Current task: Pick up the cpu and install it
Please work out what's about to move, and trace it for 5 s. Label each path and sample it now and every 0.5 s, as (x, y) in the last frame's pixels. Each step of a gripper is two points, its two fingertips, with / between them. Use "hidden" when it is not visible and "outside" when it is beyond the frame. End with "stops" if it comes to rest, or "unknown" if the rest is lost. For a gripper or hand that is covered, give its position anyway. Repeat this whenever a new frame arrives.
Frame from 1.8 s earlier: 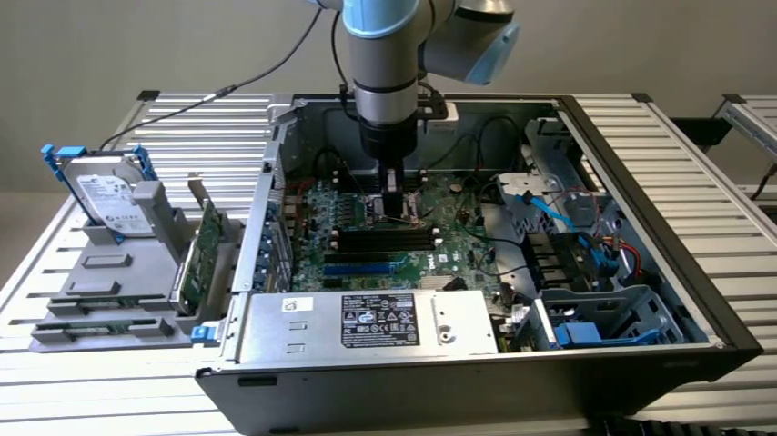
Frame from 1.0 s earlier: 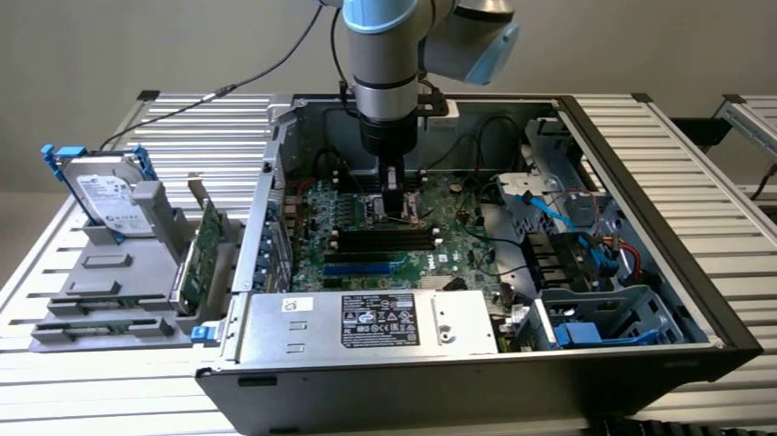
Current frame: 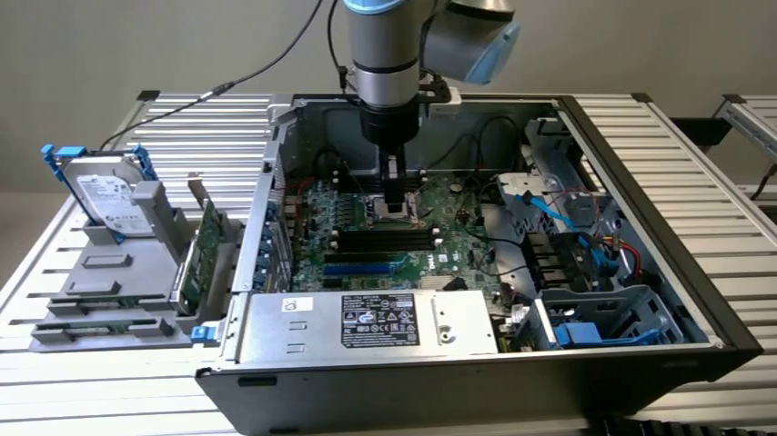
gripper: (395, 210)/(393, 186) (396, 204)/(394, 180) (396, 198)/(394, 174) (396, 192)/(394, 168) (396, 188)/(394, 164) (396, 188)/(394, 164) (396, 188)/(394, 164) (393, 188)/(391, 164) stops

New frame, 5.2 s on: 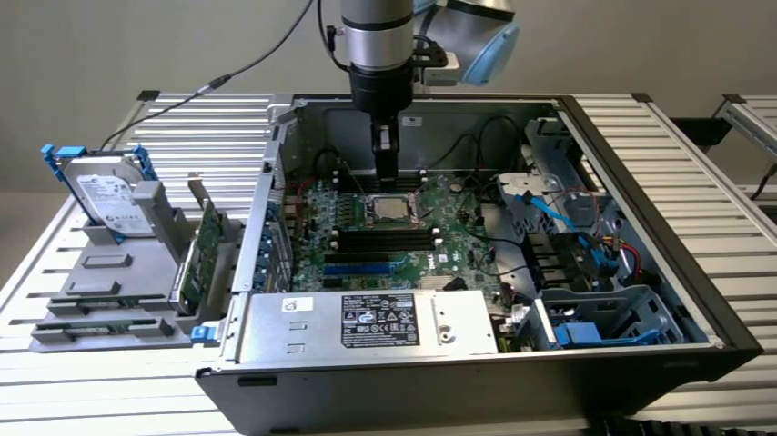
gripper: (389, 189)/(387, 164) (392, 190)/(390, 166) (392, 195)/(390, 171) (391, 199)/(389, 175) (391, 204)/(389, 180) (391, 208)/(389, 184) (391, 212)/(389, 187) (390, 214)/(389, 189) stops

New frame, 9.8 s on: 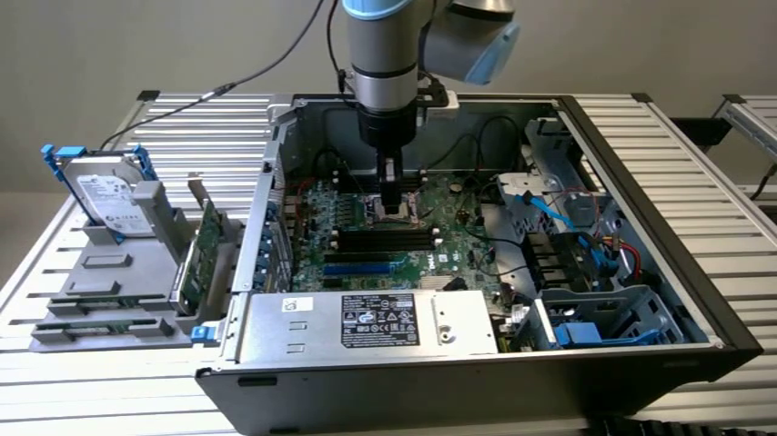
gripper: (392, 212)/(390, 188) (392, 207)/(390, 183) (392, 201)/(390, 177) (391, 192)/(389, 175) (390, 181)/(389, 175) (388, 173)/(388, 173) (388, 168)/(388, 168) (387, 168)/(387, 167) (380, 170)/(380, 170) (372, 171)/(372, 171) (372, 171)/(372, 171)

